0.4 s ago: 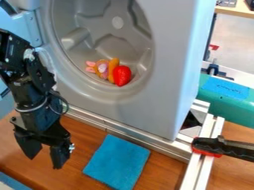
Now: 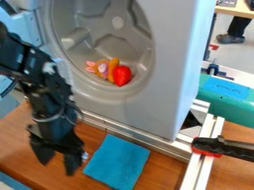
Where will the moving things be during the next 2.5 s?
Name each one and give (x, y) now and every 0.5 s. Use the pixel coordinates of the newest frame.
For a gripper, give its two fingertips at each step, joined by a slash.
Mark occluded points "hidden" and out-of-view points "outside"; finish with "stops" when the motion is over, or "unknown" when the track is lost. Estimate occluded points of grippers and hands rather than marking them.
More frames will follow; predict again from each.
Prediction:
green and white can: hidden hidden hidden hidden (153, 184) (157, 180)
black robot gripper: (44, 165)/(70, 175) outside outside outside (128, 189)/(154, 189) (132, 185)/(159, 189)

